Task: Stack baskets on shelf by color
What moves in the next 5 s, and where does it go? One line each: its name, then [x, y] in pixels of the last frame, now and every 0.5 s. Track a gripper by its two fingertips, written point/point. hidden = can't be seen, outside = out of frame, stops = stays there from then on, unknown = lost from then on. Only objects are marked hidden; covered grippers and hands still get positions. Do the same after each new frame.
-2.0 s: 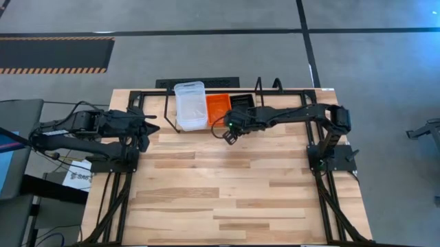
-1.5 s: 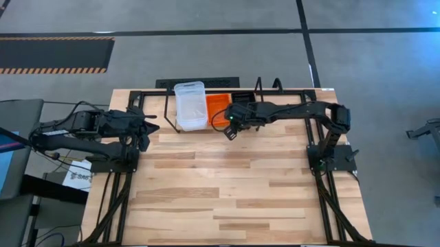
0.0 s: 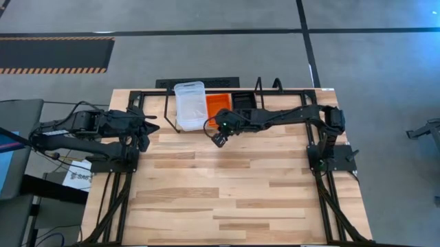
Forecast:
robot's left gripper: [159, 128]/[159, 128] [159, 127]/[159, 127] [159, 127]/[159, 127] [159, 127]/[159, 127] [159, 128]/[159, 128] [159, 129]/[159, 129] [174, 155]/[174, 155] [180, 166]/[180, 166] [182, 152]/[182, 152] [169, 137]/[169, 137] [168, 139]/[168, 139]
robot's right gripper: [216, 129]/[216, 129] [216, 125]/[216, 125] [213, 124]/[213, 124] [212, 118]/[212, 118] [206, 113]/[206, 113] [208, 114]/[208, 114] [246, 132]/[246, 132] [239, 149]/[239, 149] [231, 126]/[231, 126] [264, 118]/[264, 118] [267, 131]/[267, 131]

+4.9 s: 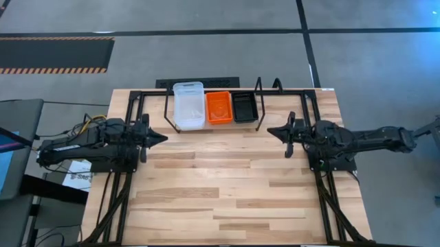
robot's right gripper: [268, 130]/[268, 130] [268, 129]/[268, 129] [263, 125]/[263, 125] [266, 122]/[266, 122] [265, 123]/[265, 123] [264, 130]/[264, 128] [262, 137]/[262, 136] [272, 135]/[272, 134] [275, 140]/[275, 139] stops

